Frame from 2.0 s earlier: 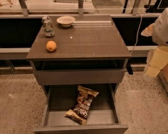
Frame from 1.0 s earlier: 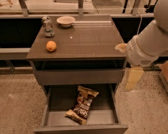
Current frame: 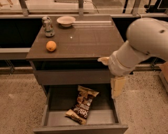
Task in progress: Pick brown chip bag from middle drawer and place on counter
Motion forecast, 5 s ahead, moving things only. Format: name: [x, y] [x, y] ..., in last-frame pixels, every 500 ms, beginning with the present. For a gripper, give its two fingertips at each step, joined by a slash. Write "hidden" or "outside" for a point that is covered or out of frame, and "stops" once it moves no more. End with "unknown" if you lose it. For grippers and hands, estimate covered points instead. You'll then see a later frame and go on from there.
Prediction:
robot gripper with yellow fingers: [98, 60]/[113, 98] [87, 74]/[116, 101] [86, 79]/[118, 101] [85, 81]/[118, 102] [80, 90]/[110, 109] [76, 91]/[104, 110] [75, 91]/[103, 110] [73, 91]/[100, 107] [72, 91]/[97, 104] [74, 93]/[96, 106] [76, 97]/[92, 107]

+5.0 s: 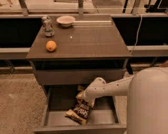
brown chip bag: [82, 105] [80, 105] [81, 105] [80, 104] [78, 100] [84, 94] [101, 84] [105, 70] [112, 52] [107, 42] [95, 34]
robot gripper with yellow fingers: [76, 97]/[92, 107] [78, 98]/[87, 105] [80, 98]/[86, 103] [79, 98]/[84, 102] [78, 97]/[82, 101] [85, 91]/[90, 95] [101, 81]/[108, 85] [106, 65]/[113, 69] [113, 43]/[123, 48] [108, 32]/[118, 37] [96, 24]/[104, 29]

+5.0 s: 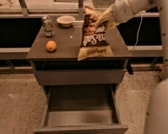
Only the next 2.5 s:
brown chip bag: [95, 34] [88, 30] [86, 30] [86, 33] [86, 35] [86, 35]
robot gripper with yellow fingers: [96, 24]/[104, 29] [90, 20]/[98, 26] [87, 14]/[96, 27] [85, 7]/[98, 30] [83, 1]/[99, 33] [94, 0]/[102, 30]

